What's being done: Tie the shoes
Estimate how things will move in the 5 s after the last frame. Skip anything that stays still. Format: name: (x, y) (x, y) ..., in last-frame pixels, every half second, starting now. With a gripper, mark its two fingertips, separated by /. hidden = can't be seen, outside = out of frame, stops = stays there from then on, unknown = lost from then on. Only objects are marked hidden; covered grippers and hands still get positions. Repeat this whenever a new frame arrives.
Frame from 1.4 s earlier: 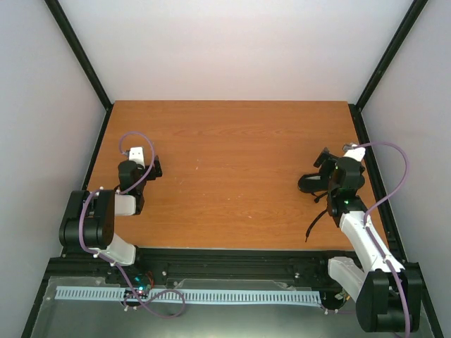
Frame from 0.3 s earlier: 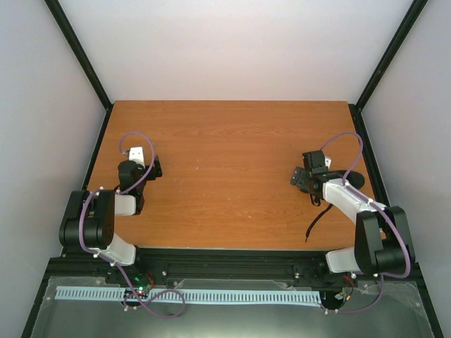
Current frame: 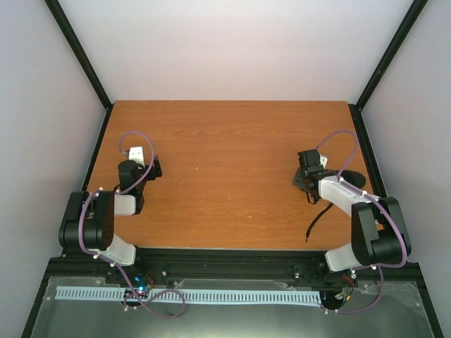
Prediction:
black lace-up shoe: (332, 181) (296, 184) (261, 188) (237, 190) stops
robot's left gripper: (132, 159)/(156, 157) (119, 151)/(144, 142) (121, 162)/(142, 148) (157, 164)/(177, 157) (210, 191)/(228, 191) (222, 196)/(234, 196) (232, 195)/(233, 195) (218, 195)/(239, 198) (173, 145)/(201, 148) (140, 139)/(169, 136) (133, 144)/(162, 142)
robot's right gripper: (304, 179)/(311, 181) (299, 176)/(300, 176) (233, 201)/(235, 200) (247, 181)/(271, 179) (263, 186)/(279, 189) (263, 185)/(264, 185) (275, 172)/(275, 172) (279, 190)/(301, 195) (272, 175)/(296, 181) (263, 187)/(279, 191) (269, 173)/(283, 176)

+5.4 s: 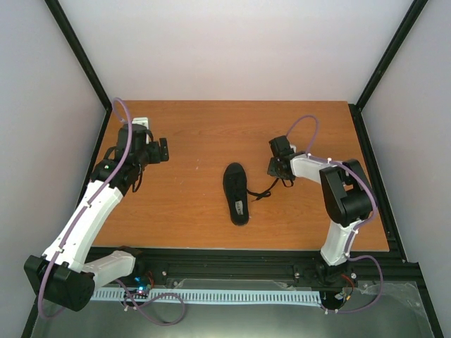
robot's left gripper: (133, 144)/(163, 142) (130, 144)/(161, 142) (158, 147)/(183, 146) (199, 173)/(215, 181) (223, 170)/(238, 180) (195, 165)/(216, 173) (186, 170)/(210, 173) (187, 168)/(211, 171) (195, 167)/(217, 173) (224, 163)/(241, 173) (241, 169)/(246, 173)
robot's right gripper: (277, 171)/(281, 172) (272, 148)/(272, 148) (244, 147)/(244, 147) (218, 141)/(218, 141) (224, 135)/(224, 135) (265, 202)/(266, 202) (268, 213)/(288, 219) (261, 190)/(276, 196) (265, 189)/(266, 189) (252, 143)/(252, 143) (247, 146)/(247, 146)

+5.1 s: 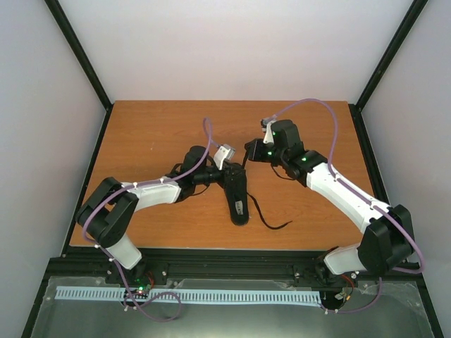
robot's left gripper: (243, 170)/(246, 172) (232, 172)/(232, 173) (219, 178)/(220, 178) (228, 181)/(229, 181) (233, 178)/(233, 178) (235, 183)/(236, 183) (237, 181)/(237, 181) (236, 180)/(240, 183) (235, 176)/(243, 183) (242, 177)/(246, 180) (240, 177)/(240, 177)
robot's right gripper: (246, 146)/(246, 146) (236, 144)/(236, 144) (238, 137)/(255, 139) (246, 170)/(260, 172) (260, 200)/(272, 201) (237, 174)/(244, 179) (232, 174)/(237, 177) (234, 175)/(234, 175) (233, 173)/(234, 173) (234, 171)/(234, 171) (247, 171)/(262, 179)

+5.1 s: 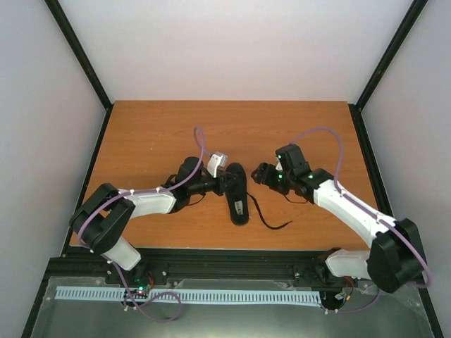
robot's left gripper: (239, 178)/(239, 178) (237, 181)/(237, 181) (238, 184)/(239, 184) (242, 183)/(244, 185) (243, 175)/(247, 178) (245, 171)/(249, 175) (242, 174)/(249, 180) (238, 175)/(248, 182) (248, 180)/(257, 187) (251, 184)/(260, 193) (246, 181)/(255, 192)
robot's right gripper: (252, 175)/(269, 183) (273, 218)/(291, 229) (276, 223)/(281, 226) (274, 169)/(274, 169) (260, 134)/(260, 134) (256, 131)/(256, 131) (257, 131)/(257, 131) (276, 168)/(276, 168) (297, 185)/(297, 185) (298, 194)/(298, 195) (296, 197)/(296, 197)

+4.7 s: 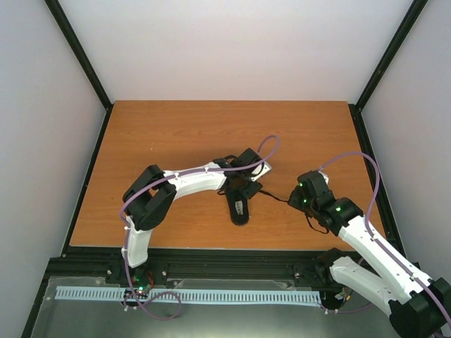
robot's left gripper: (249, 181)/(258, 192) (246, 180)/(255, 192) (250, 175)/(259, 185) (243, 180)/(252, 191) (246, 183)/(246, 183) (243, 181)/(243, 181) (247, 179)/(248, 180) (249, 179)/(253, 181) (250, 176)/(254, 178) (245, 181)/(246, 182) (235, 188)/(235, 188)
robot's right gripper: (297, 195)/(297, 195) (297, 200)/(297, 200) (293, 222)/(293, 222) (290, 221)/(291, 221) (292, 196)/(292, 197) (282, 145)/(282, 145) (273, 134)/(273, 134) (271, 134)/(272, 134) (271, 133)/(271, 134) (257, 131)/(257, 131) (229, 148)/(236, 150)

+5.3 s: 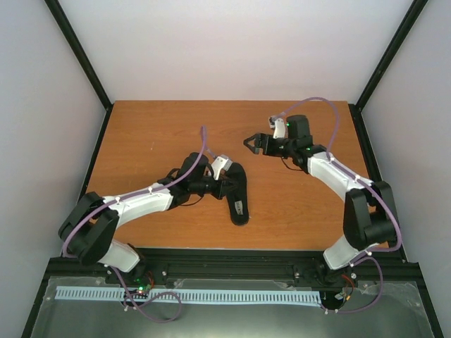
black lace-up shoe: (236, 193) (236, 195) (231, 201) stops
robot's left gripper: (238, 185)/(238, 185) (236, 184)/(236, 184) (236, 187)/(237, 187) (237, 188)/(237, 188) (236, 187)/(236, 187) (235, 186)/(236, 186) (221, 179)/(228, 182) (223, 188)/(229, 193) (228, 191)/(233, 196) (226, 194)/(231, 200) (226, 194)/(231, 200)
robot's right gripper: (243, 143)/(259, 146) (234, 168)/(239, 162) (223, 180)/(227, 170) (222, 195)/(225, 188) (225, 200)/(227, 196) (227, 197)/(227, 196) (230, 197)/(230, 197) (229, 194)/(229, 194) stops

